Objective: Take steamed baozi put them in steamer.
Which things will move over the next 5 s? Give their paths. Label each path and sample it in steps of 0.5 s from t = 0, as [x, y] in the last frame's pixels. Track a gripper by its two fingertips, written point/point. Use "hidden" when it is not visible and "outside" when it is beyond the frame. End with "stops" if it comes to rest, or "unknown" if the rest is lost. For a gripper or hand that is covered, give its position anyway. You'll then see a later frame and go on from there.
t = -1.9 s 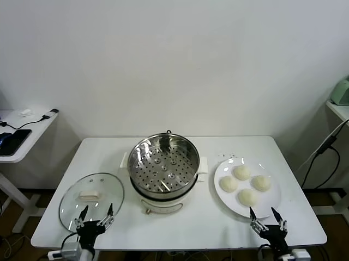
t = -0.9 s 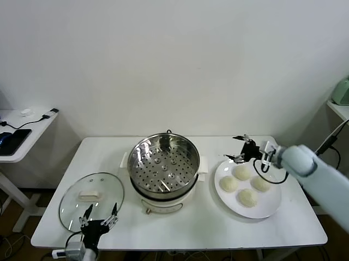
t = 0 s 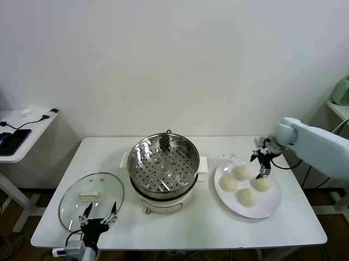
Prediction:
white baozi: [242, 172] [242, 172] [242, 172] [231, 156] [192, 137] [172, 148] [168, 150] [165, 151] stops
left gripper: [92, 202]/[116, 201] [93, 203]/[117, 202] [95, 204]/[118, 203] [96, 204]/[120, 203] [98, 203]/[121, 202] [99, 204]/[122, 203] [99, 204]/[123, 203] [100, 203]/[123, 203] [99, 203]/[122, 202] [98, 204]/[122, 204] [98, 206]/[122, 205]
right gripper: [256, 178]/[250, 162] [245, 178]/[242, 162] [243, 178]/[241, 164] [232, 162]/[229, 150] [197, 141]/[187, 130] [181, 148]/[164, 143] [180, 148]/[160, 143] [186, 150]/[165, 144] [224, 160]/[209, 146] [240, 176]/[231, 158] [236, 189]/[230, 171]

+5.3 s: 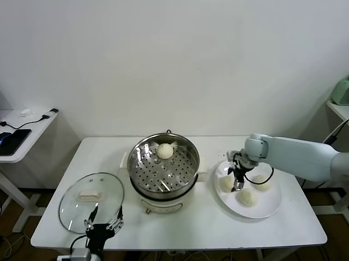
white baozi: [228, 184] [229, 177] [213, 154] [173, 143] [148, 157] [144, 164] stops
right gripper: [231, 191]/[227, 175] [230, 183]/[228, 169] [215, 161]/[212, 147] [174, 149]/[174, 134] [149, 162]/[149, 148] [145, 170]/[145, 155] [160, 163]/[157, 148] [202, 151]/[193, 136] [245, 181]/[239, 161] [253, 202]/[248, 182] [252, 206]/[247, 187]

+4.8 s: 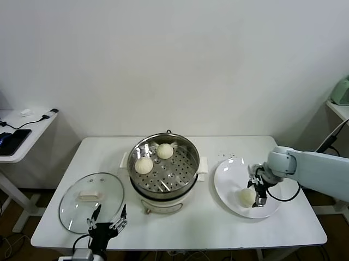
white baozi: [248, 197] [248, 196] [242, 169] [204, 146] [170, 161] [161, 176] [159, 181] [159, 184] stops
right gripper: [252, 207]/[248, 187] [251, 204]/[247, 187] [244, 177]/[240, 161] [211, 151]/[198, 139] [180, 161]/[161, 156] [173, 170]/[152, 167] [176, 167]/[153, 163] [193, 148]/[168, 138] [248, 154]/[236, 137] [269, 181]/[262, 163] [268, 189]/[261, 171]

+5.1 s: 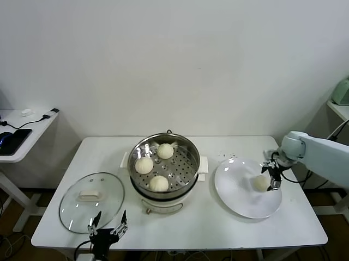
white baozi: [262, 183] [261, 180] [249, 166] [216, 150] [189, 158] [183, 165] stops
left gripper: [101, 211]/[125, 210] [100, 210]/[125, 209] [101, 207]/[125, 206] [102, 204]/[126, 203] [102, 204]/[126, 203] [102, 204]/[126, 203] [100, 203]/[124, 202] [101, 201]/[125, 201] [96, 197]/[121, 196] [90, 191]/[115, 191] [77, 185]/[102, 189]
right gripper: [267, 190]/[261, 173] [264, 188]/[260, 172] [251, 174]/[248, 158] [218, 158]/[215, 141] [192, 166]/[189, 149] [185, 172]/[182, 154] [181, 172]/[177, 153] [179, 135]/[180, 117] [199, 117]/[210, 103] [231, 129]/[249, 123] [248, 169]/[268, 168]

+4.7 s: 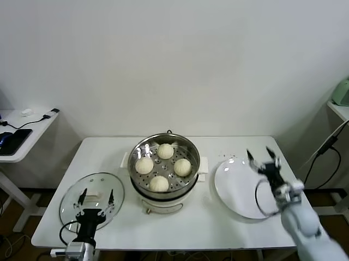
glass lid with white handle: [92, 203] [92, 203] [92, 203] [92, 203] [91, 203] [90, 203] [93, 186] [97, 169] [115, 164] [137, 163] [159, 162]
left gripper: [87, 188]/[112, 189] [71, 183]/[94, 190] [78, 191]/[89, 202] [81, 188]/[89, 198] [83, 188]/[87, 197] [84, 188]/[85, 195] [85, 170]/[86, 177] [86, 151]/[88, 158] [105, 146]/[107, 153] [129, 145]/[130, 152] [153, 144]/[154, 151]
right gripper: [247, 149]/[266, 146] [249, 183]/[269, 182] [244, 187]/[264, 187] [244, 189]/[264, 189] [242, 189]/[262, 189] [240, 190]/[260, 189] [240, 191]/[260, 189] [239, 192]/[260, 190] [240, 192]/[261, 191] [242, 192]/[263, 191] [244, 192]/[265, 191]

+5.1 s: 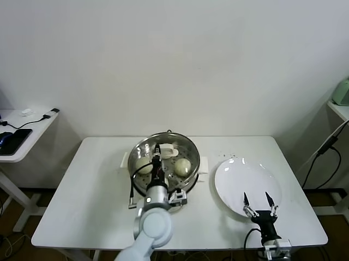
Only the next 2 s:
left gripper: [158, 144]/[159, 151] [157, 144]/[158, 151] [156, 143]/[159, 152] [150, 141]/[160, 154] [110, 149]/[130, 156]

